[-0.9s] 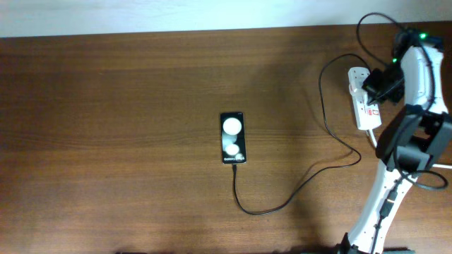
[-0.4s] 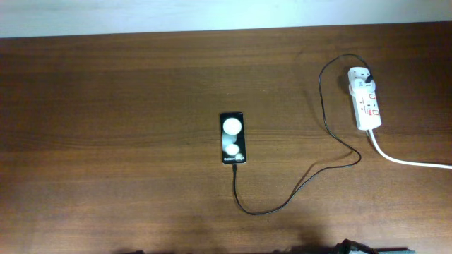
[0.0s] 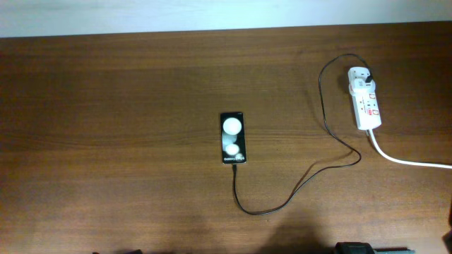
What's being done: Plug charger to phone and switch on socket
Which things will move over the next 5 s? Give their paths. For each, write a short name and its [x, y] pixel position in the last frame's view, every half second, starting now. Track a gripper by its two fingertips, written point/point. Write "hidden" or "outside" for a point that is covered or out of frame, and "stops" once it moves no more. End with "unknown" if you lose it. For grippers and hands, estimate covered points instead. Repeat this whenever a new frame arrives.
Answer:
robot's left gripper: outside [84, 171]/[122, 159] [101, 167]/[135, 158] [104, 166]/[138, 158] [111, 164]/[145, 158] stops
robot's right gripper: outside outside outside outside outside outside outside [389, 164]/[432, 156] [321, 152]/[353, 156] [320, 154]/[351, 158] [318, 153]/[355, 152]

